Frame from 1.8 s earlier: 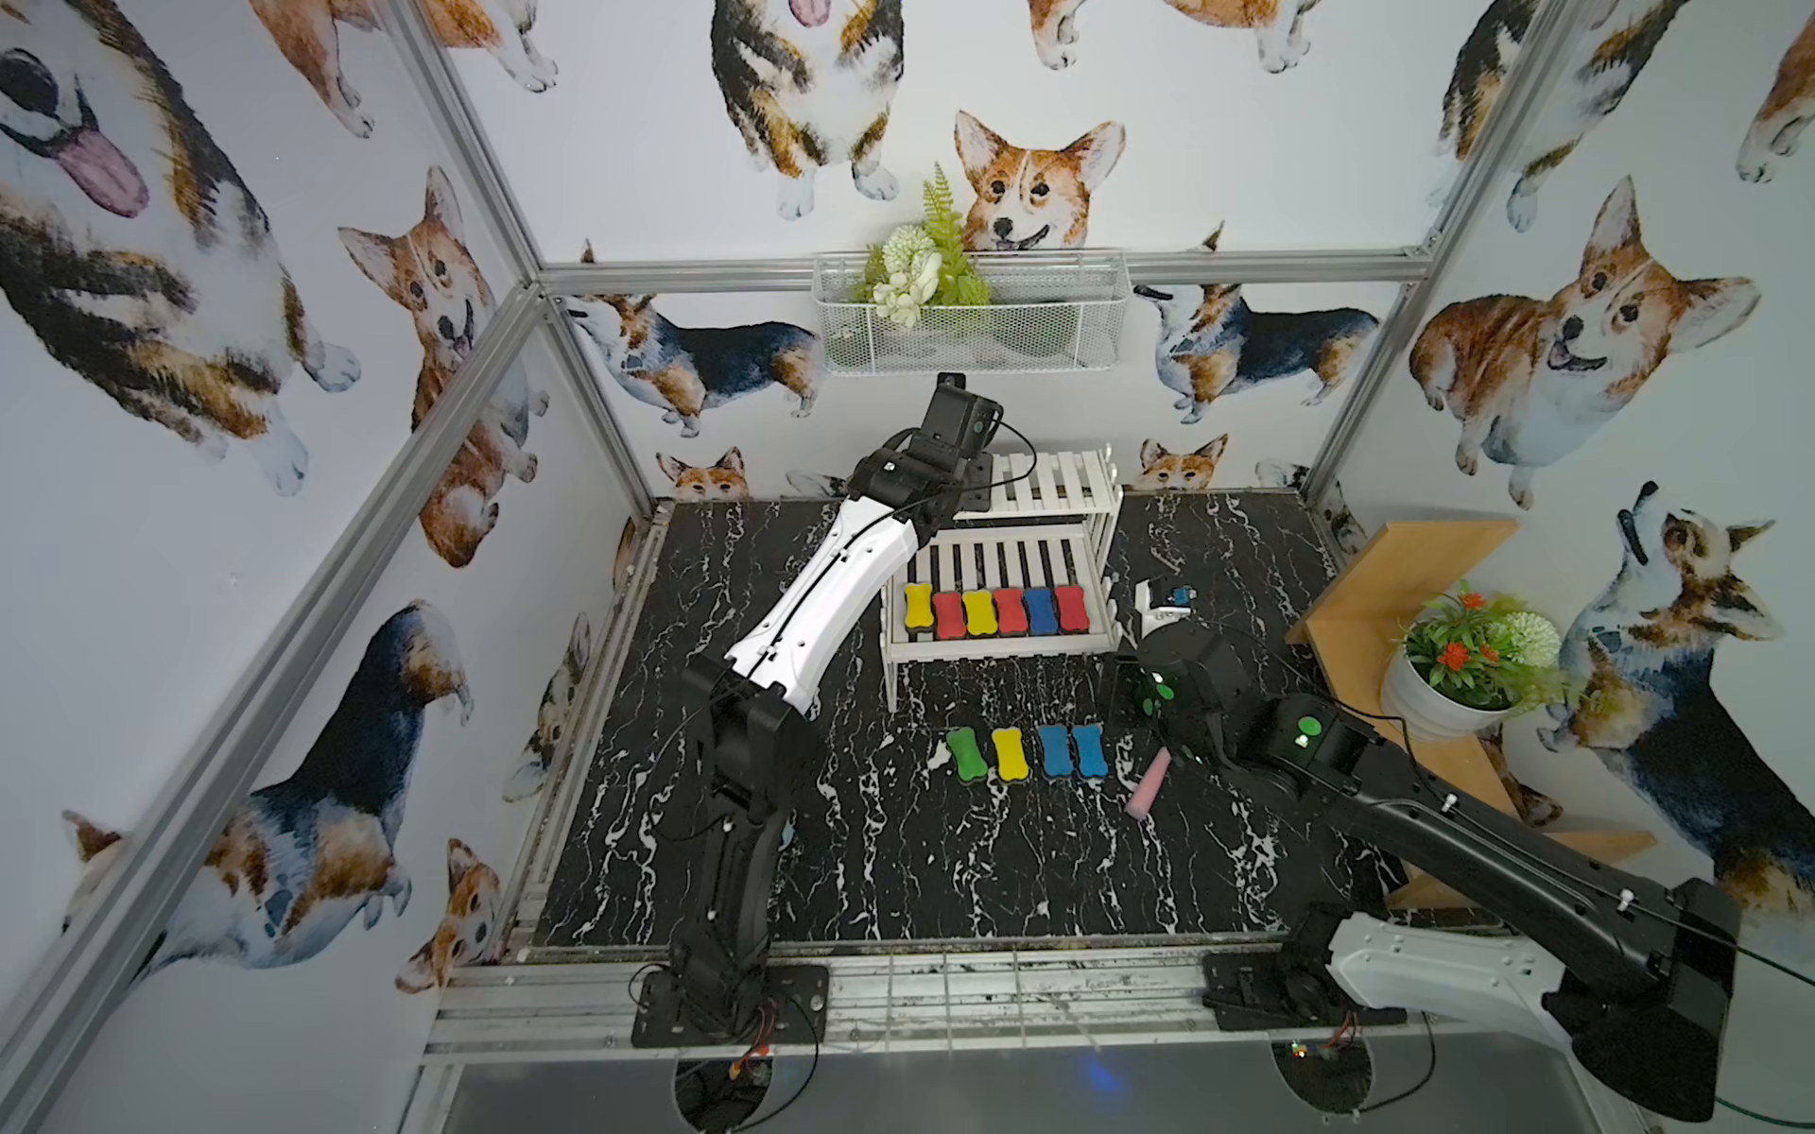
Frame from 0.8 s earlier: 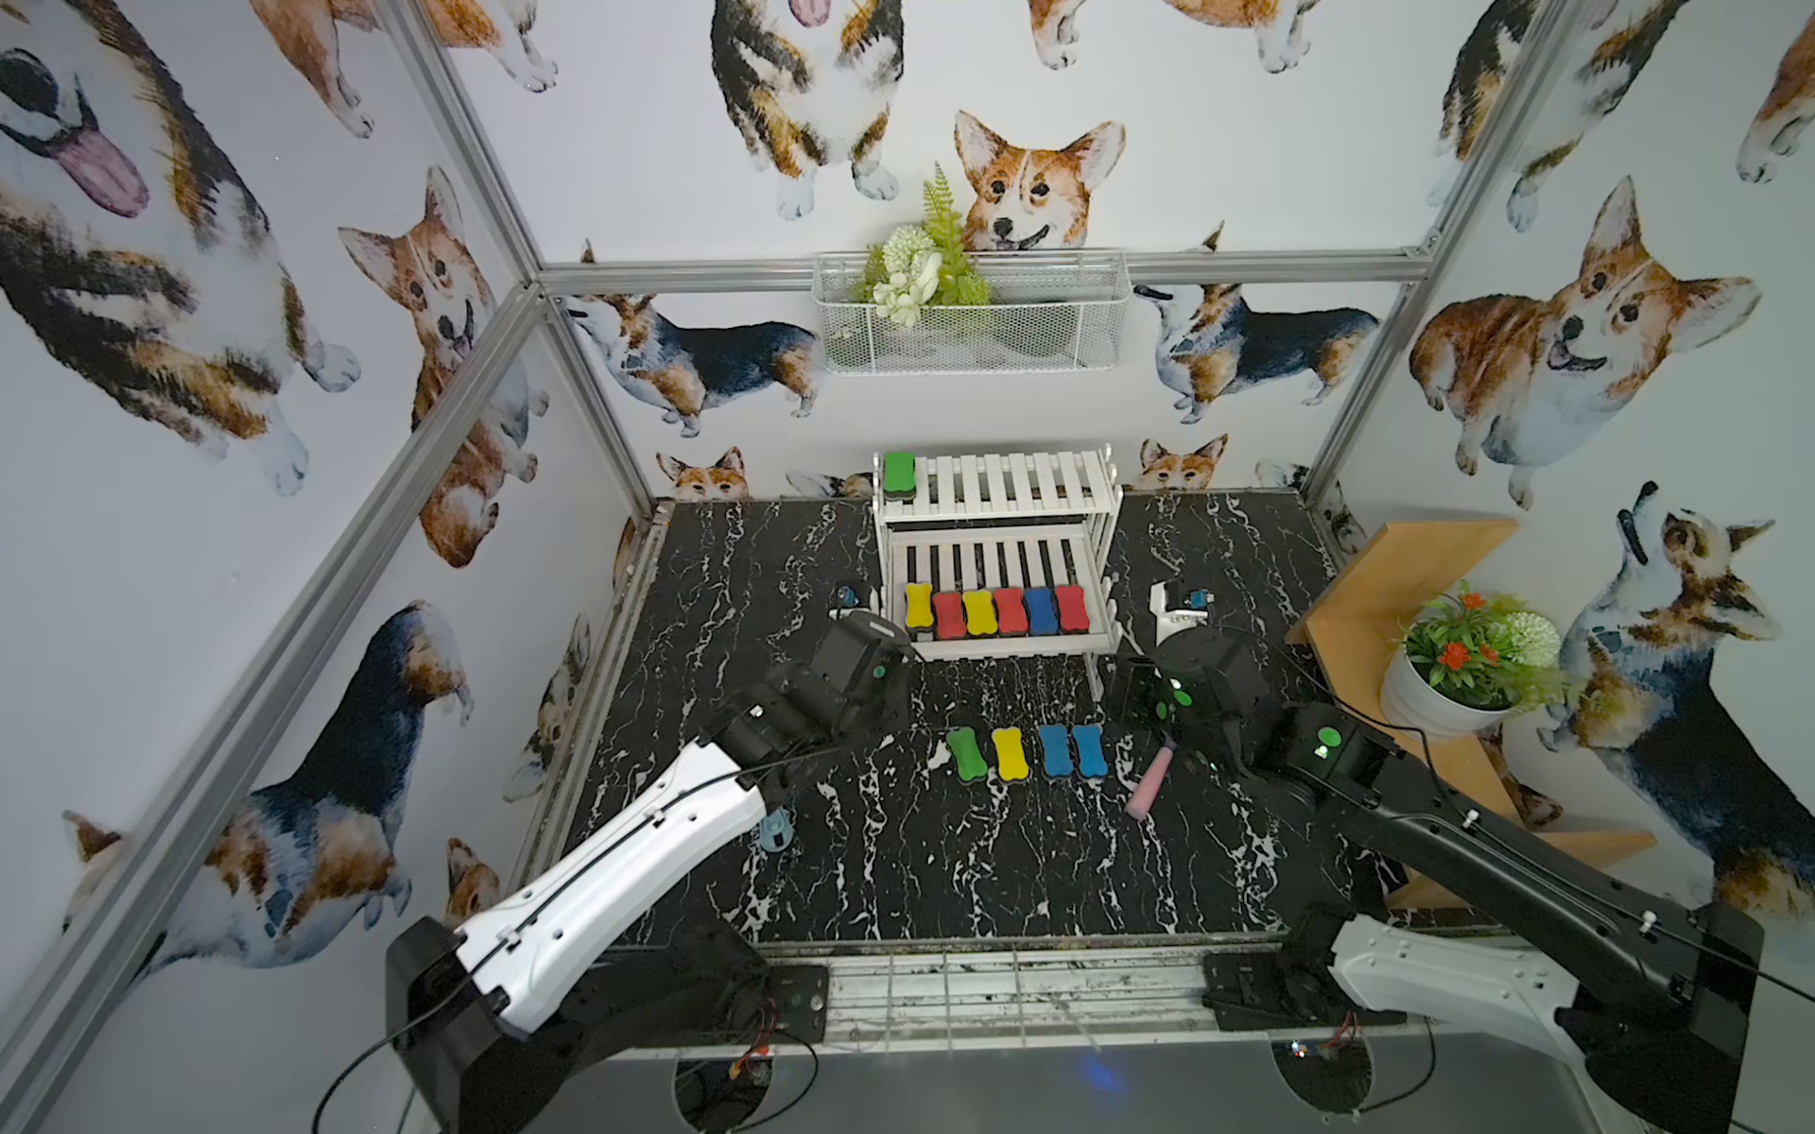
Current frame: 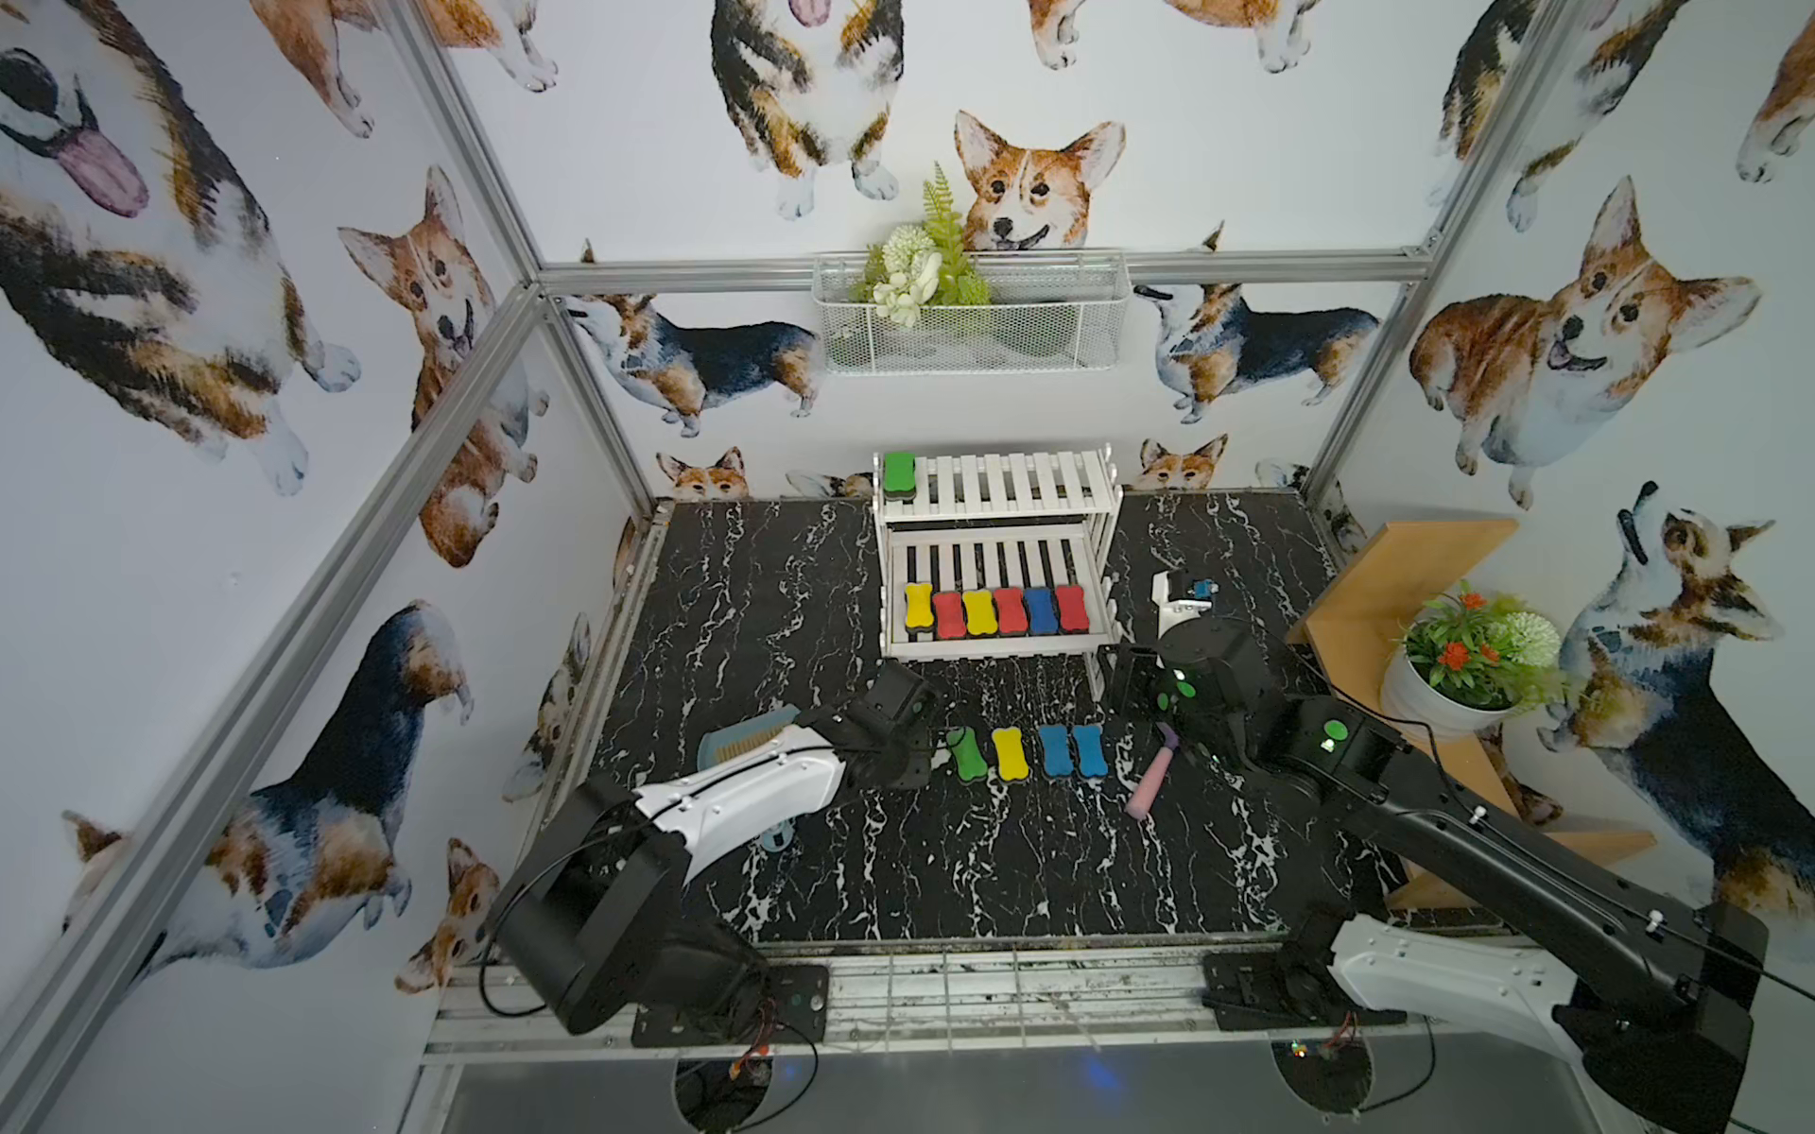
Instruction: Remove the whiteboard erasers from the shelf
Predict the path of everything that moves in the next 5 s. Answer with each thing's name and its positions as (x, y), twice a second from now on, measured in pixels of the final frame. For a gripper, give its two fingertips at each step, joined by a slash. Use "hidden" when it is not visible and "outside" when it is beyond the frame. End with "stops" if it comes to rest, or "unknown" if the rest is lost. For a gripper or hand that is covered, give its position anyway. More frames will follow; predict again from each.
left gripper: (922, 746)/(919, 785) (933, 734)/(930, 777) (928, 662)/(926, 709) (916, 564)/(916, 616) (909, 477)/(909, 533) (919, 437)/(919, 490) (925, 441)/(925, 492) (927, 451)/(927, 499) (937, 462)/(937, 507) (910, 558)/(910, 603) (869, 714)/(868, 756)

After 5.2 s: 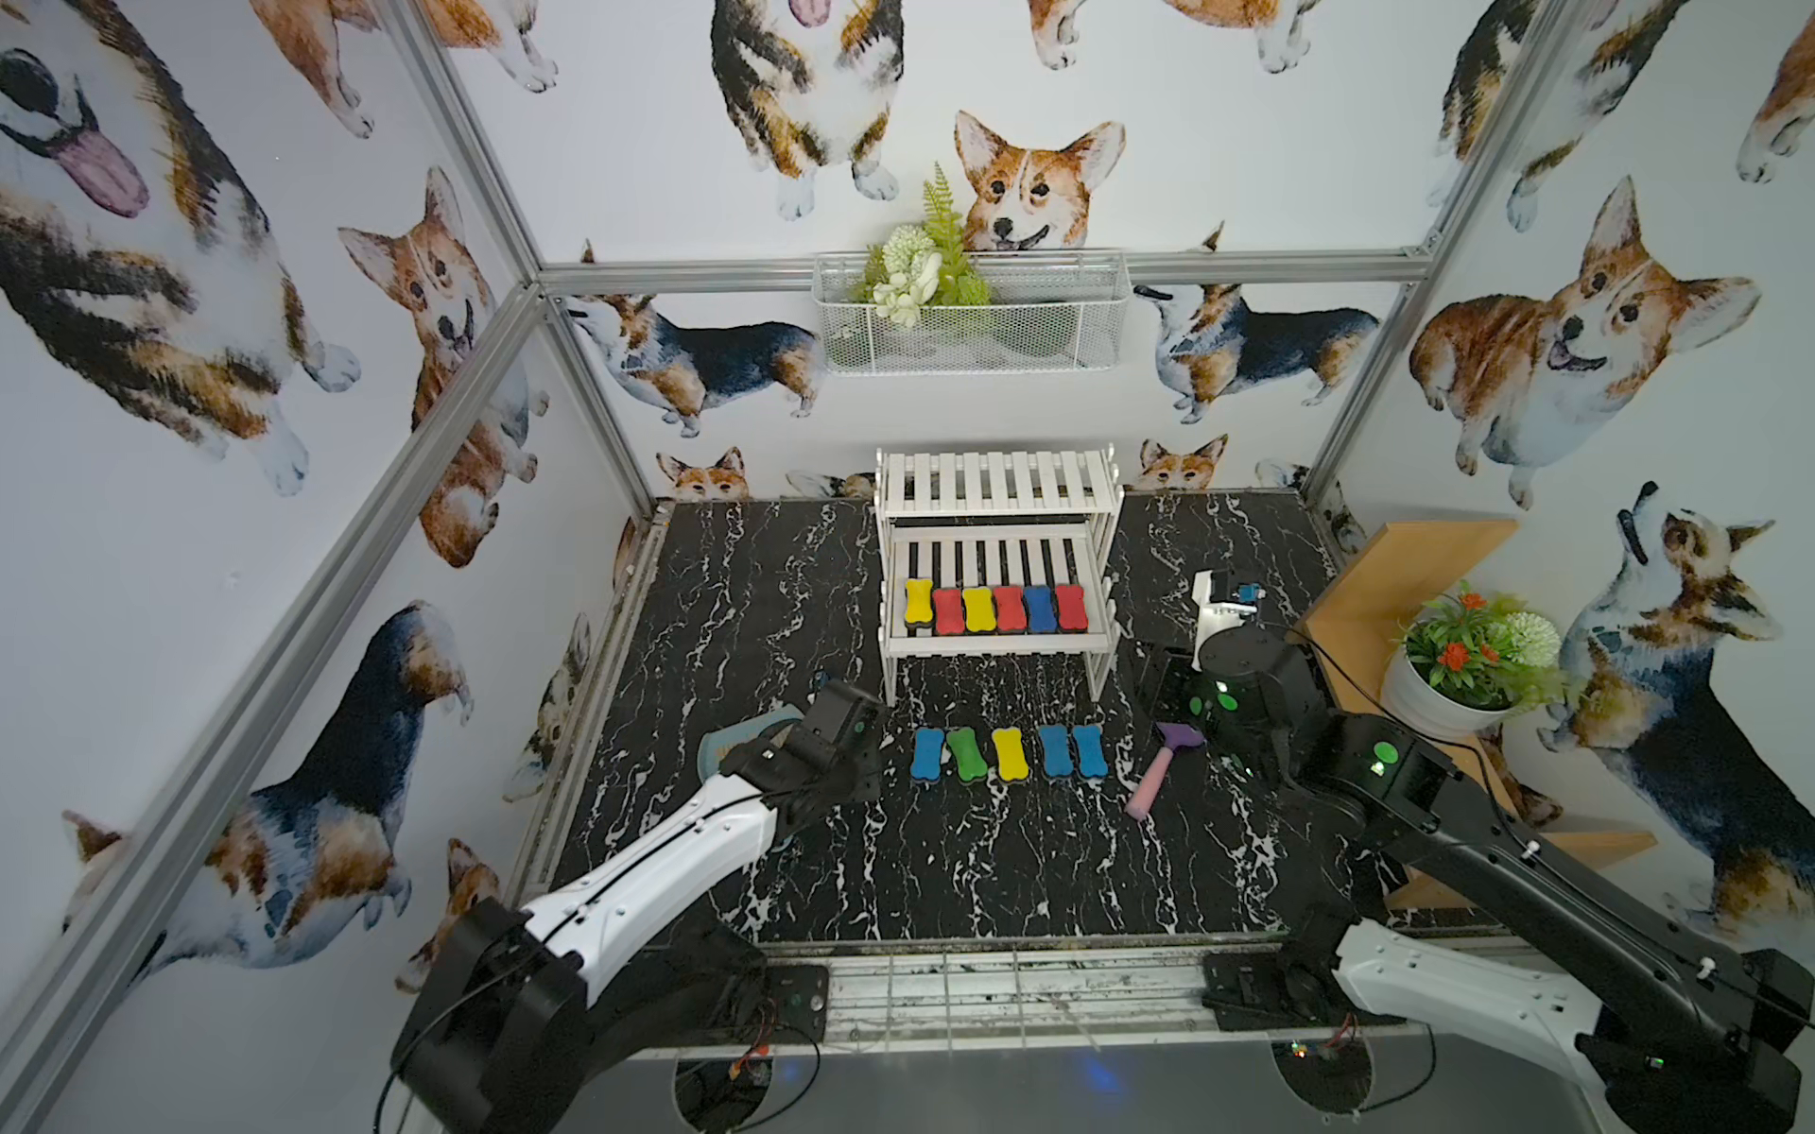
left gripper: (871, 760)/(868, 799) (885, 743)/(882, 782) (889, 731)/(887, 773) (895, 729)/(892, 778) (905, 679)/(905, 734) (892, 659)/(892, 714) (883, 655)/(883, 709) (868, 662)/(868, 716) (857, 663)/(857, 717) stops
right gripper: (1146, 658)/(1146, 709) (1143, 658)/(1143, 709) (1140, 658)/(1140, 709) (1138, 658)/(1138, 709) (1124, 640)/(1124, 691) (1082, 610)/(1084, 661) (1063, 593)/(1066, 644) (1058, 590)/(1061, 638) (1058, 591)/(1061, 637) (1058, 592)/(1061, 635) (1070, 575)/(1073, 620)

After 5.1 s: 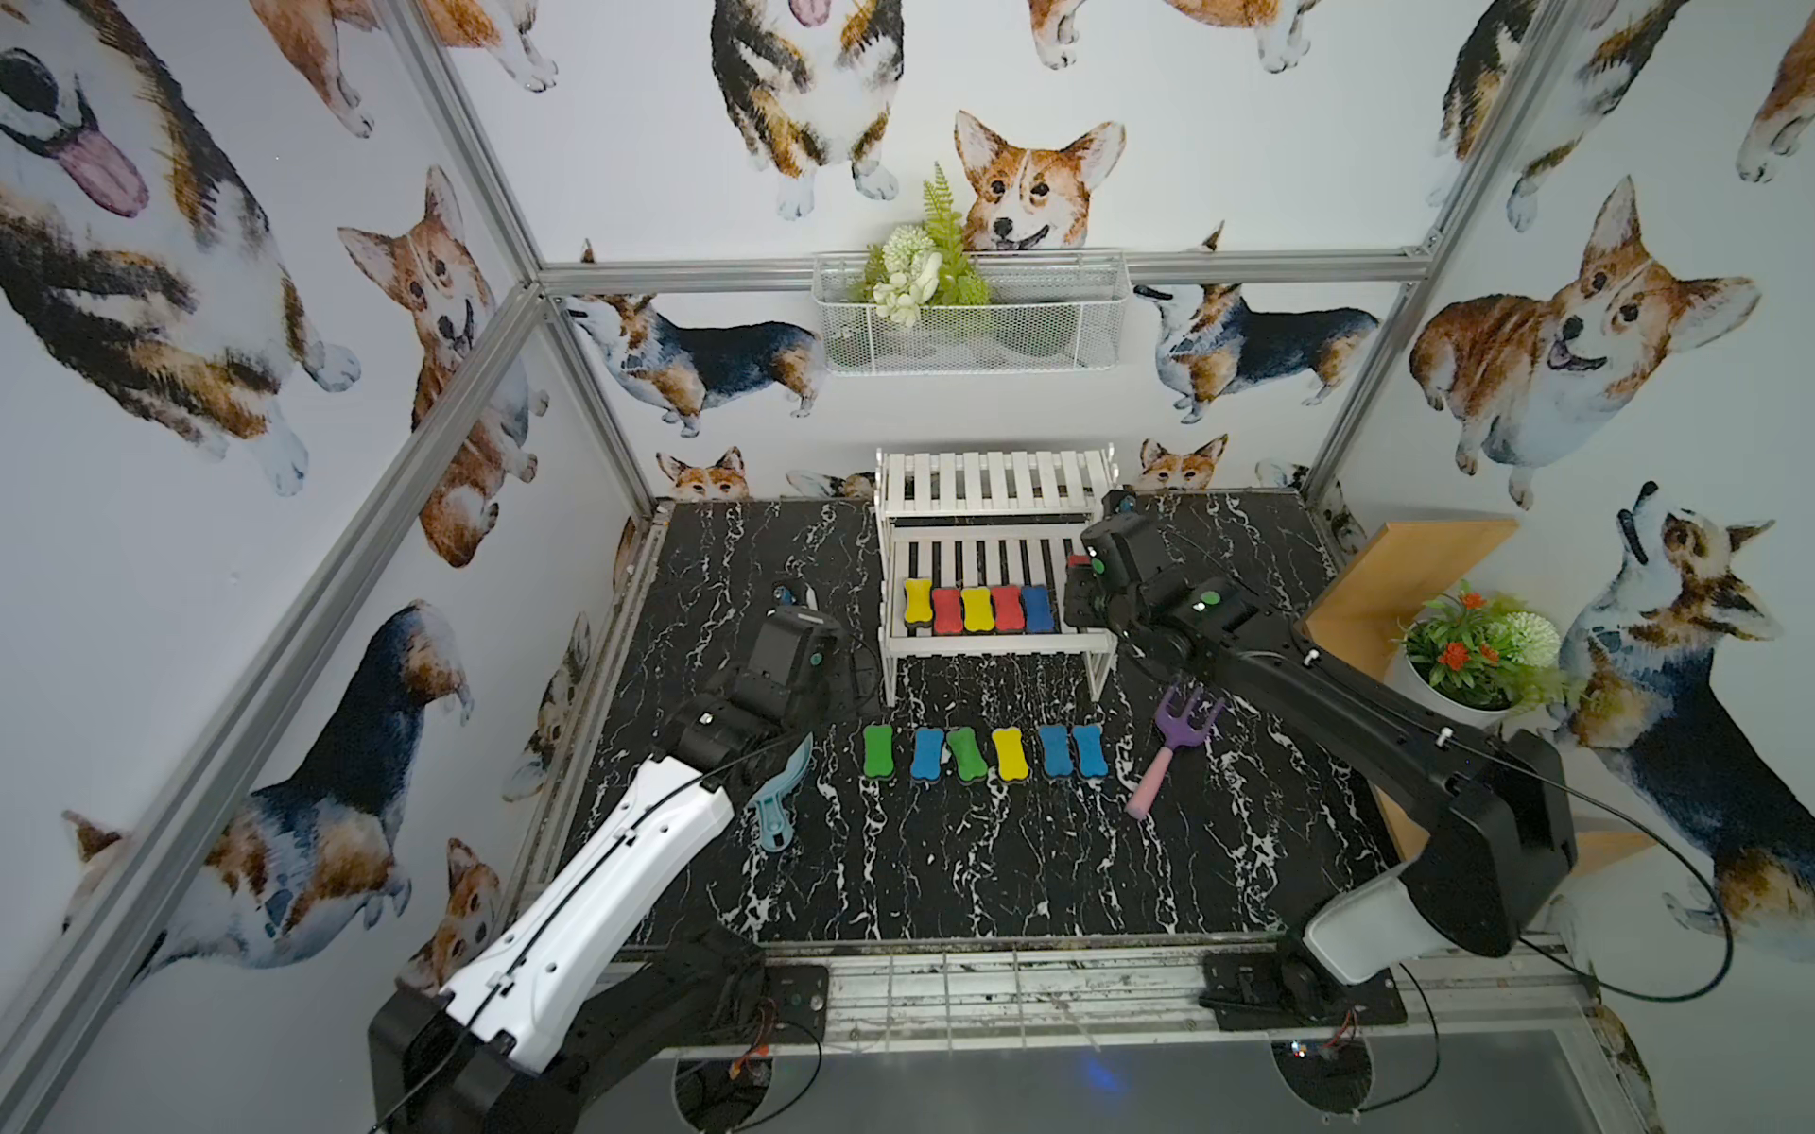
red eraser: (1078, 576) (1106, 751) (1101, 807) hidden (1100, 816) stops
dark blue eraser: (1038, 610) (1038, 610) (1038, 610) (1038, 610) (1038, 610) (1038, 610) hidden hidden hidden hidden (1063, 658)
right gripper: (1072, 573)/(1075, 618) (1106, 748)/(1109, 794) (1098, 794)/(1101, 839) (1092, 794)/(1098, 842) (1081, 757)/(1087, 810) (1049, 630)/(1052, 684) (1031, 594)/(1033, 646) (1030, 593)/(1033, 641) (1032, 593)/(1035, 641) (1032, 593)/(1035, 638) (1067, 656)/(1070, 701)

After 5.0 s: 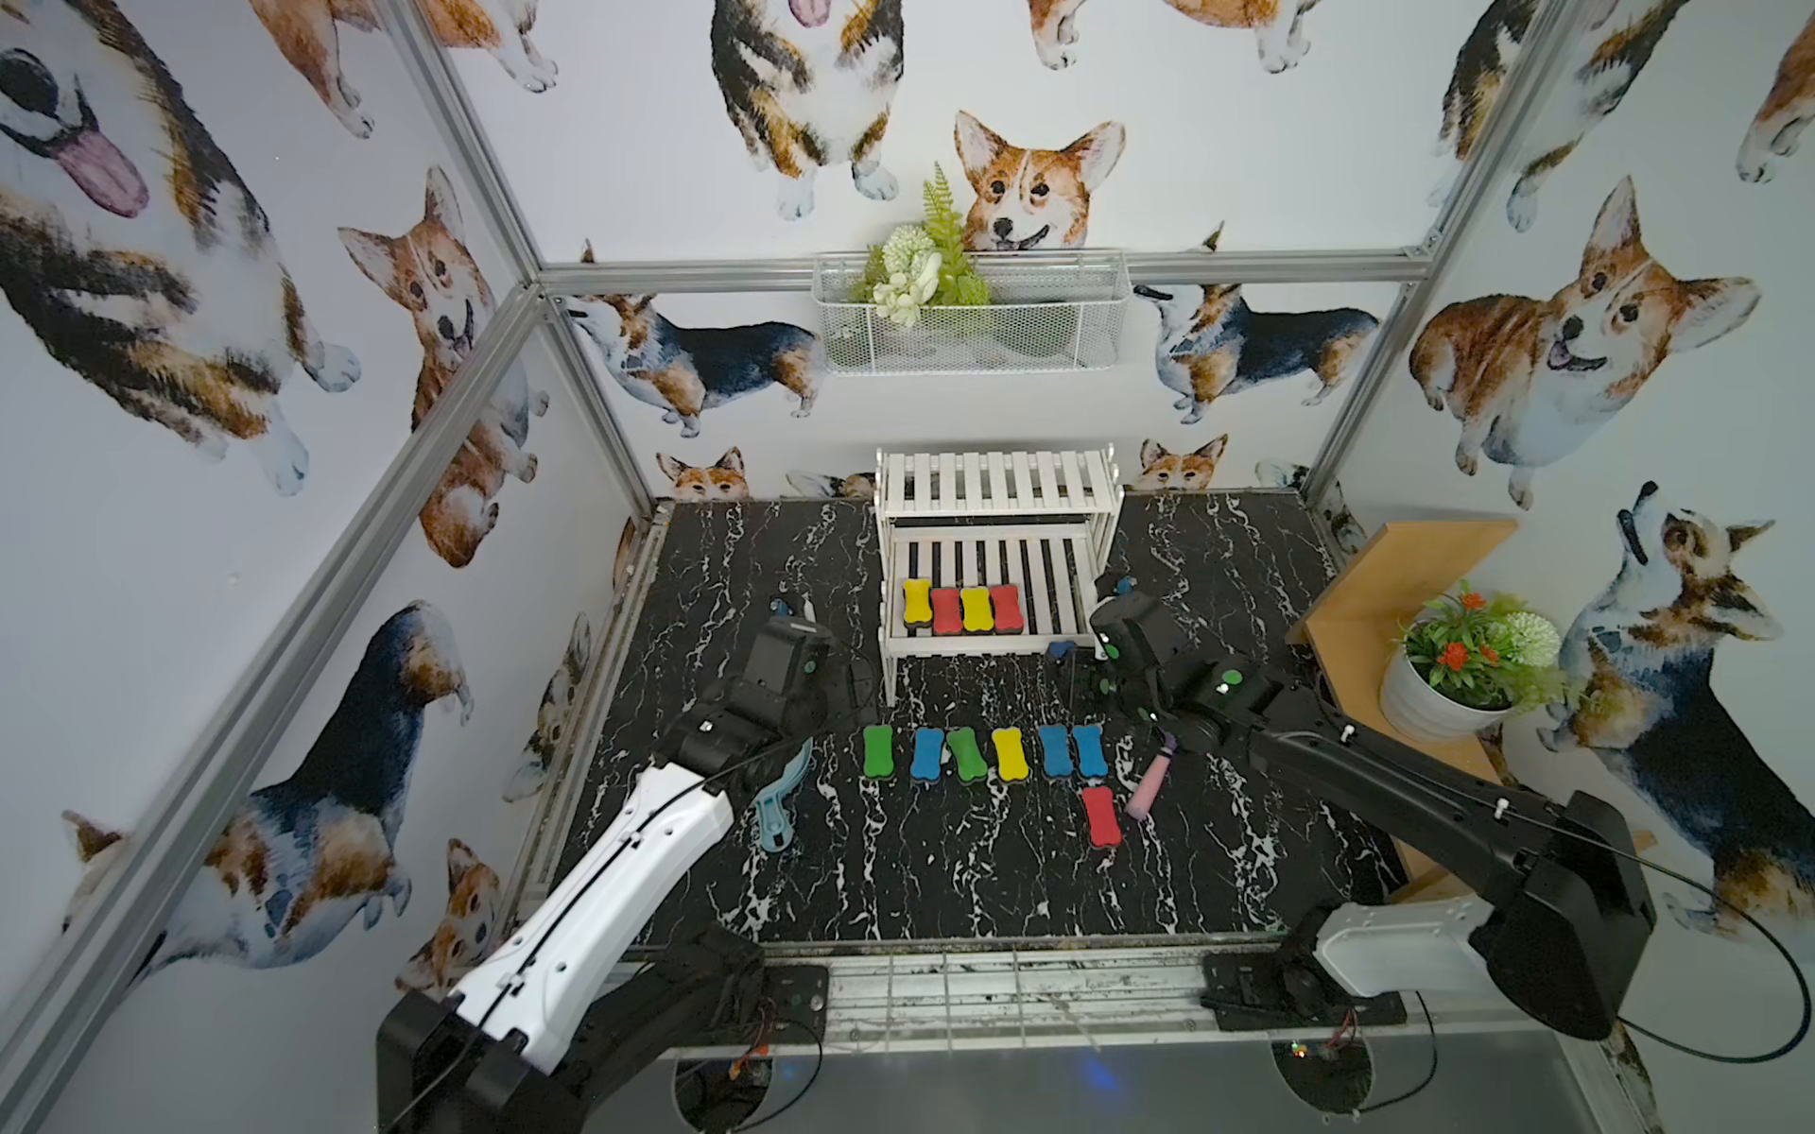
dark blue eraser: (1063, 658) (1063, 808) hidden hidden (1061, 811) stops
right gripper: (1069, 661)/(1072, 706) (1063, 794)/(1069, 839) (1055, 794)/(1060, 839) (1049, 788)/(1055, 836) (1049, 734)/(1052, 785) (1012, 610)/(1015, 663) (1007, 598)/(1010, 649) (1017, 596)/(1020, 644) (1012, 588)/(1015, 636) (1015, 589)/(1018, 634) (1023, 616)/(1026, 661)

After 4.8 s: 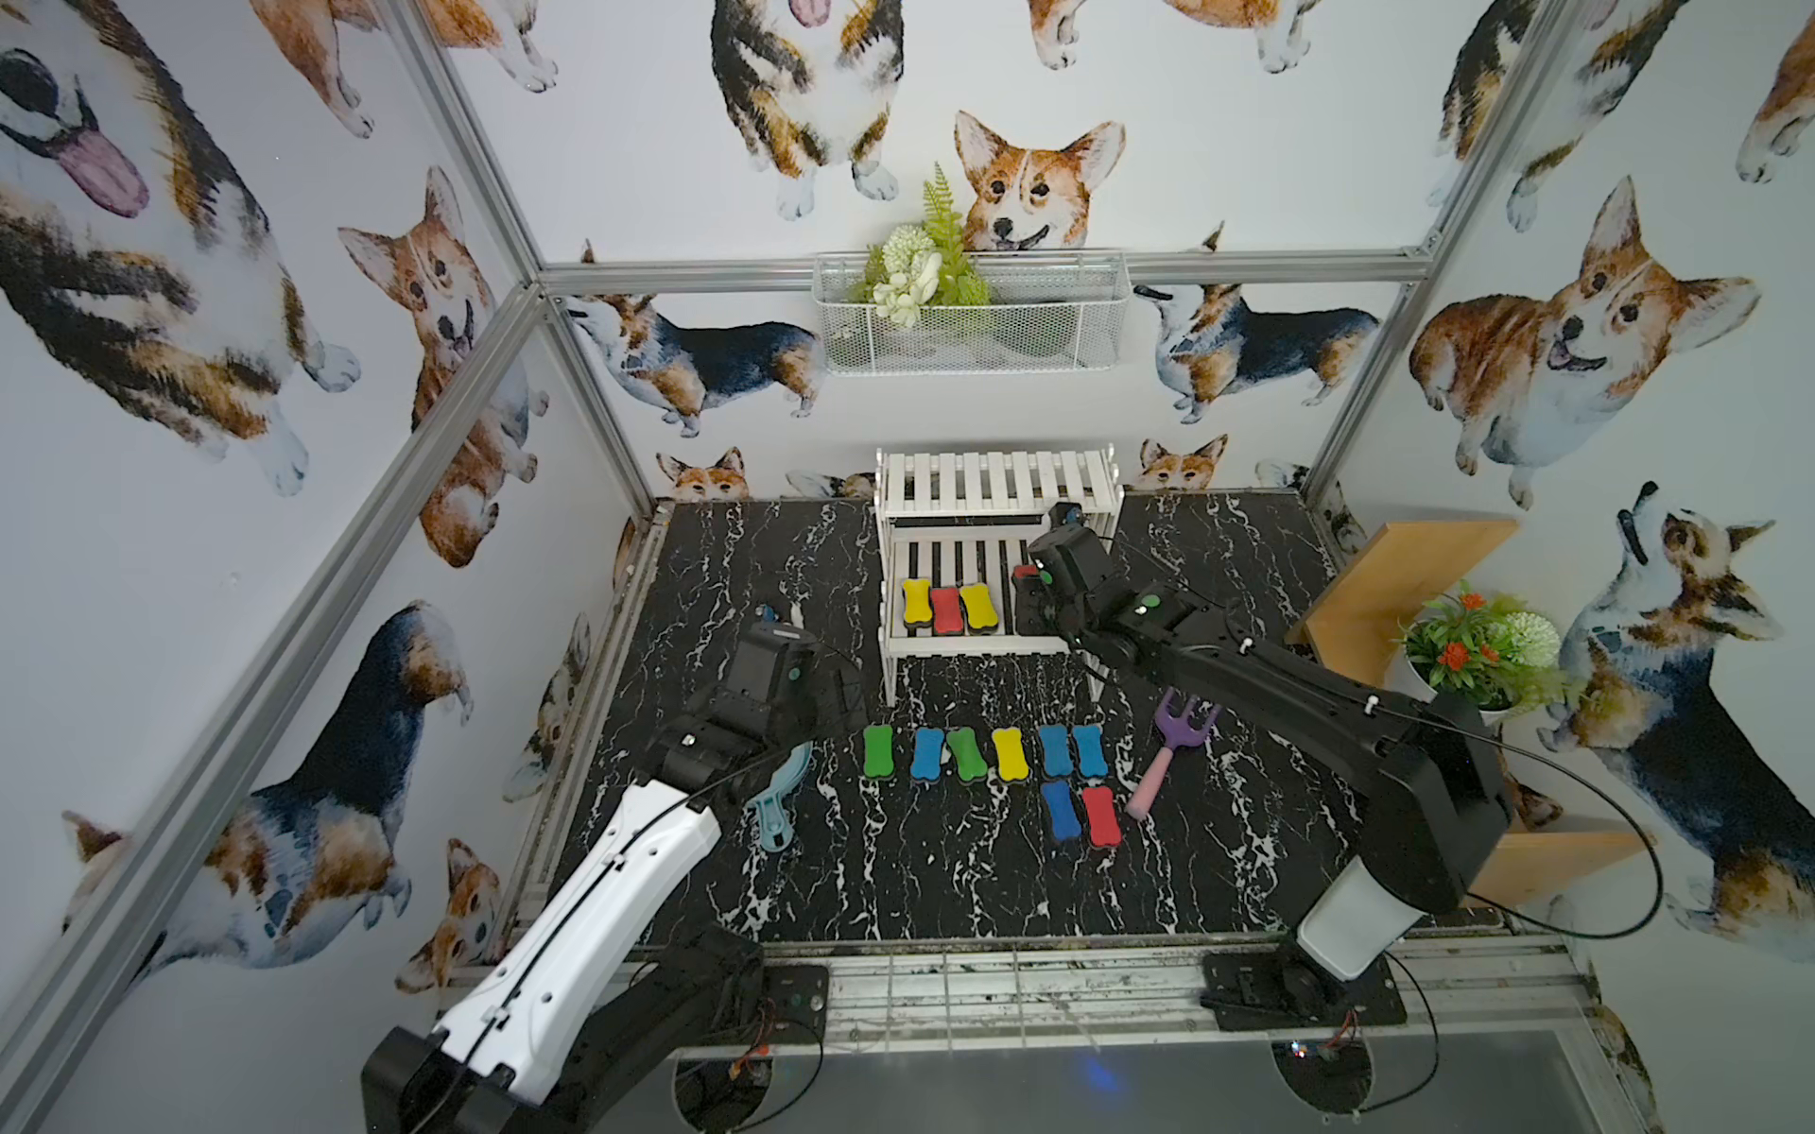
red eraser: (1029, 584) hidden hidden hidden hidden (1024, 802) stops
left gripper: (839, 672)/(839, 726) (839, 672)/(839, 726) (839, 672)/(839, 726) (839, 672)/(839, 726) (839, 672)/(839, 726) (839, 669)/(839, 723) (953, 615)/(953, 669) (990, 590)/(990, 638) stops
right gripper: (1024, 584)/(1027, 629) (1021, 664)/(1024, 709) (1017, 743)/(1022, 789) (1014, 786)/(1019, 832) (1010, 774)/(1015, 822) (1012, 731)/(1015, 782) (1086, 706)/(1086, 757) (1131, 712)/(1129, 763) (1140, 714)/(1137, 765) stops

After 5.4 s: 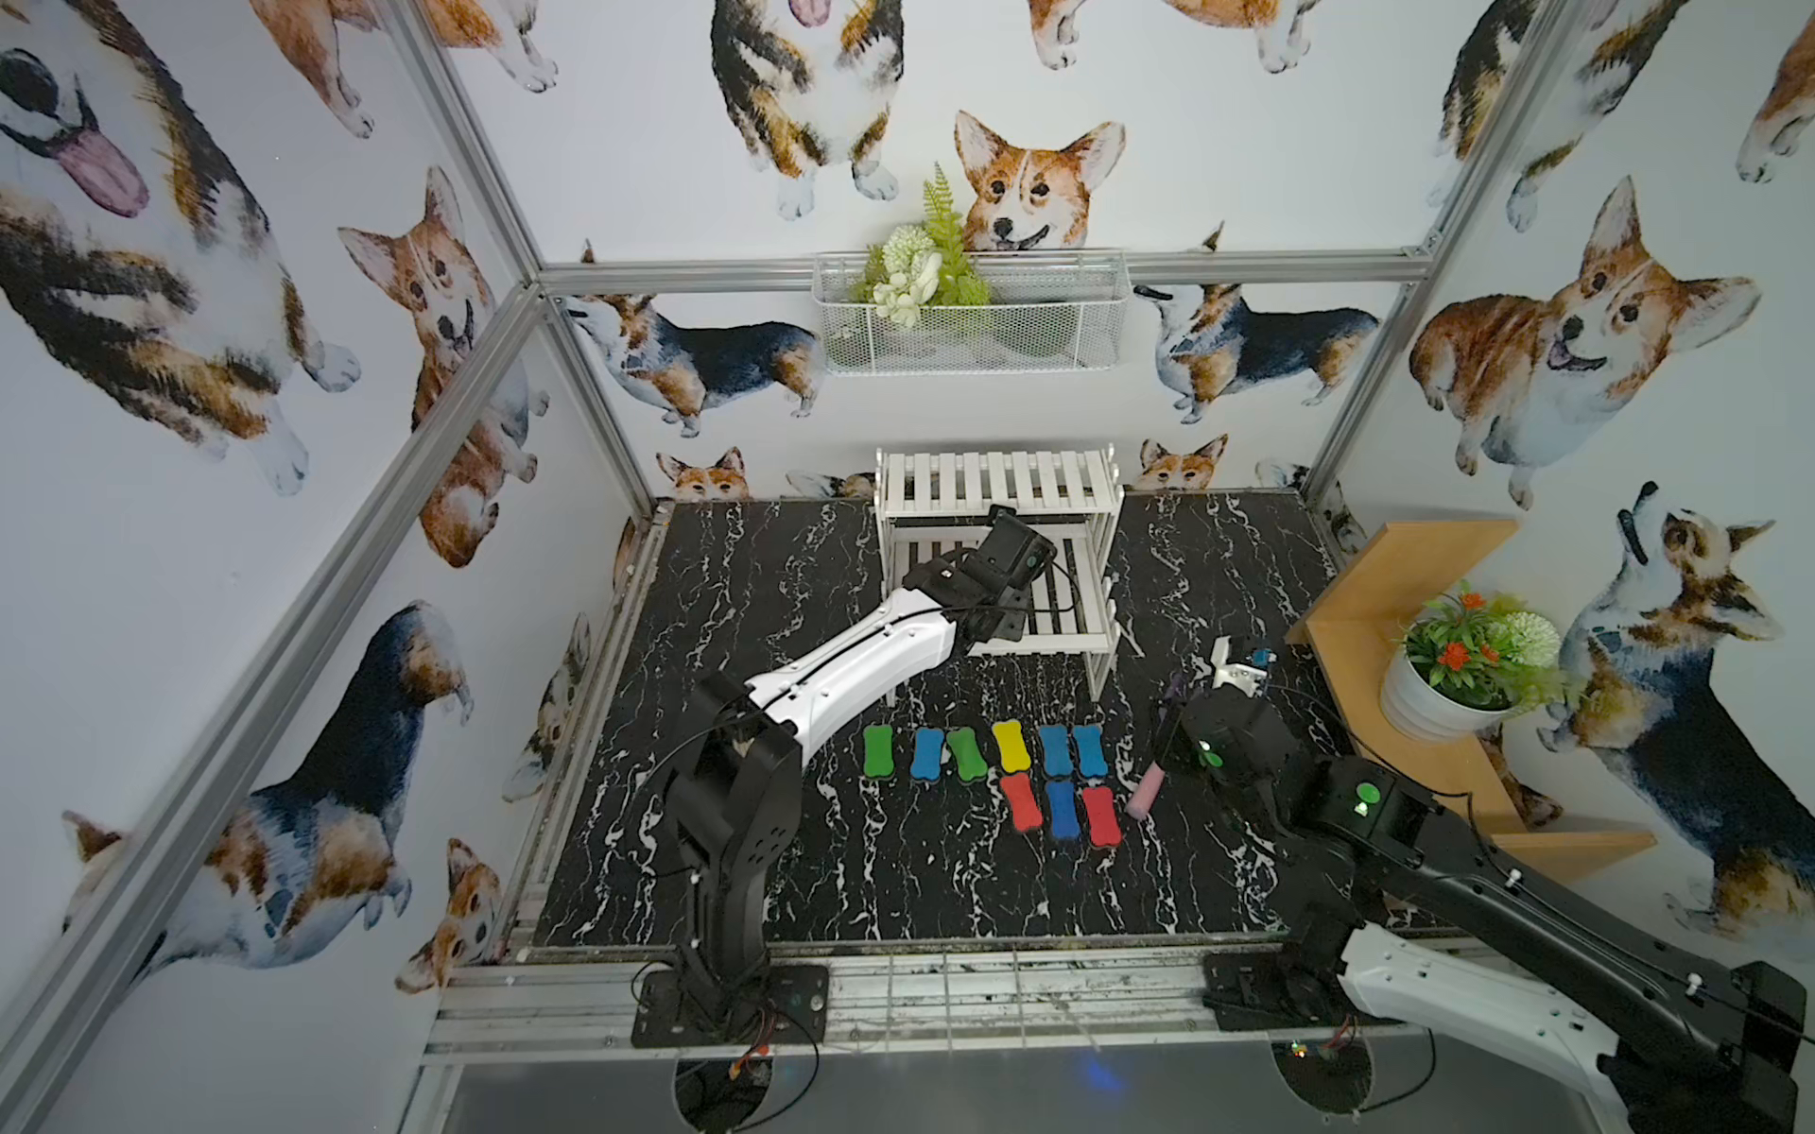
left gripper: (1004, 595)/(998, 638) (1007, 598)/(1001, 638) (1007, 597)/(1001, 638) (1003, 614)/(997, 657) (983, 709)/(976, 752) (970, 784)/(961, 827) (986, 778)/(976, 825) (1001, 771)/(990, 822) (964, 655)/(959, 709) (970, 590)/(964, 641) (976, 590)/(970, 638)

